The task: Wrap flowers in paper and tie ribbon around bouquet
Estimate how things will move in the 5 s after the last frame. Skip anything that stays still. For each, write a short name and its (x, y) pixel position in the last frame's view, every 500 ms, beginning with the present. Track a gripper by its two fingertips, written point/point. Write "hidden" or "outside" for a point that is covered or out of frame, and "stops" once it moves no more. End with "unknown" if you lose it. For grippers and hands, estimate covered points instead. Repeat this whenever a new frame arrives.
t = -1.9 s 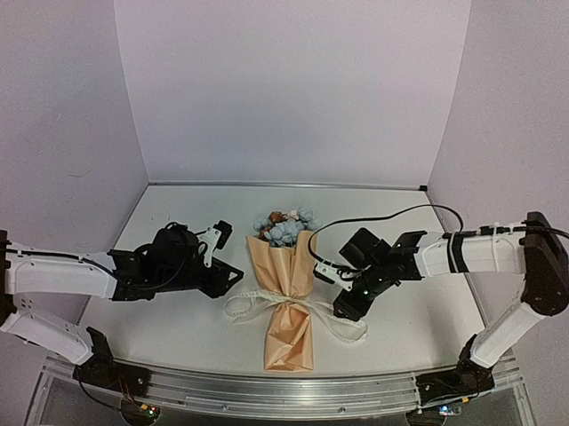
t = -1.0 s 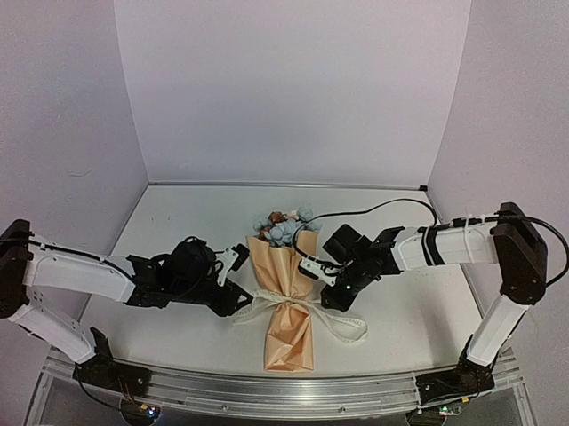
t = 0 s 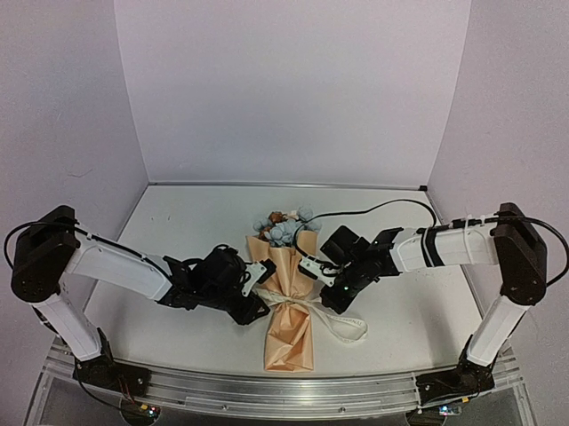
left gripper: (270, 309)/(267, 313) (266, 308)/(263, 312) (263, 307)/(259, 312) (261, 308)/(257, 313) (260, 307)/(256, 311) (266, 296)/(263, 301) (273, 286)/(269, 291) (289, 286)/(284, 291) (294, 289)/(290, 294) stops
right gripper: (321, 301)/(325, 307) (322, 300)/(326, 306) (322, 300)/(327, 305) (321, 300)/(325, 305) (318, 300)/(323, 305) (314, 298)/(318, 303) (309, 296)/(314, 301) (314, 297)/(317, 303) (314, 299)/(317, 304) (316, 301)/(319, 306) (325, 299)/(327, 303)

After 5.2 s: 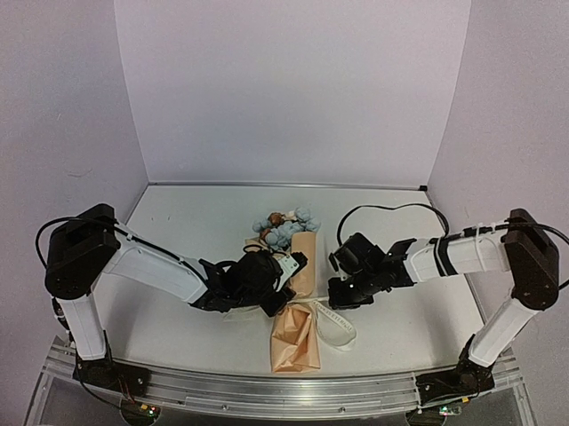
cream printed ribbon: (298, 317) (298, 317) (300, 317) (303, 316) (301, 315) (299, 314) (298, 314) (297, 313) (294, 312) stops
left gripper: (296, 293)/(291, 299) (296, 293)/(291, 299) (295, 293)/(290, 299) (294, 294)/(289, 300) (263, 286)/(260, 292) (237, 281)/(236, 287) (241, 288)/(240, 294) (245, 294)/(244, 301) (244, 294)/(243, 302) (236, 288)/(235, 296) (237, 291)/(235, 297)
right gripper: (329, 297)/(331, 302) (342, 298)/(344, 303) (359, 297)/(361, 302) (364, 300)/(370, 306) (359, 315)/(364, 321) (353, 328)/(358, 334) (348, 331)/(353, 337) (343, 335)/(348, 340) (344, 331)/(349, 337) (353, 319)/(357, 326) (361, 319)/(365, 325)

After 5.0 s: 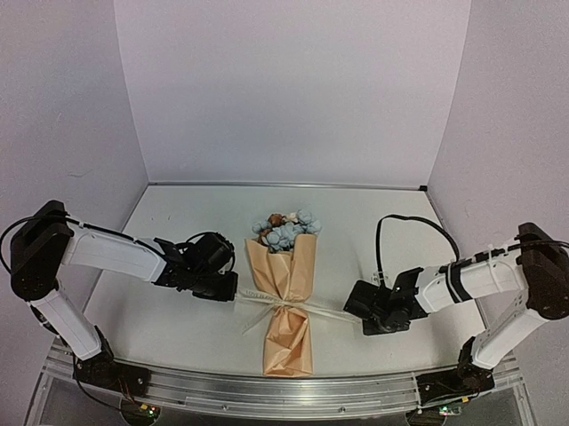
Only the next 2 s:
left gripper: (237, 291)/(235, 297) (234, 296)/(232, 302) (233, 292)/(230, 299) (238, 260)/(237, 267) (225, 226)/(224, 232)
right gripper: (362, 319)/(365, 325) (367, 311)/(370, 317) (362, 315)/(365, 324) (358, 311)/(365, 325) (386, 297)/(396, 318)

